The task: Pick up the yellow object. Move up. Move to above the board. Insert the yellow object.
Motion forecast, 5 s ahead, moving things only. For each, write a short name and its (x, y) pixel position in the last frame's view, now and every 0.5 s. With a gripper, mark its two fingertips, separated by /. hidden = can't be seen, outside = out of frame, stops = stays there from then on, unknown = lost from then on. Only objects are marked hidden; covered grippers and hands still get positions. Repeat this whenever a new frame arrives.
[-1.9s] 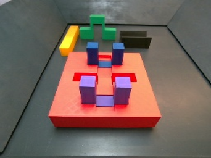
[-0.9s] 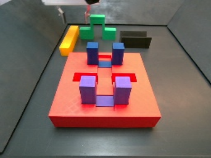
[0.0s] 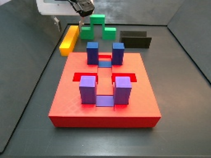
gripper: (80, 31)/(60, 30) (82, 35)/(63, 35) (81, 40)/(62, 39) (81, 41)/(62, 40) (75, 40)/(67, 40) (76, 40)/(67, 40) (77, 40)/(68, 40) (76, 41)/(67, 41) (75, 27)/(65, 27) outside outside

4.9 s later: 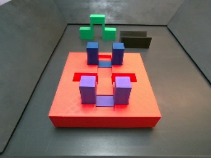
yellow bar: hidden hidden hidden hidden hidden (117, 53) (110, 54) (103, 58) (103, 58) (105, 58) (106, 58)
gripper: outside outside outside outside (125, 12)/(107, 11) (125, 48)/(110, 46) (117, 53)/(102, 51) (109, 56)/(93, 54) (110, 55)/(94, 54) stops

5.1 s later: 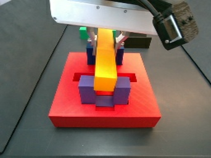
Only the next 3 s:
yellow bar: (106, 58) (108, 60) (109, 63) (110, 67) (108, 72) (107, 76) (107, 78)
gripper: (112, 54)/(96, 53) (111, 56)/(95, 55) (114, 60)/(98, 58) (116, 63)/(101, 61) (113, 68)/(99, 66) (112, 73)/(98, 71) (112, 76)/(98, 74)

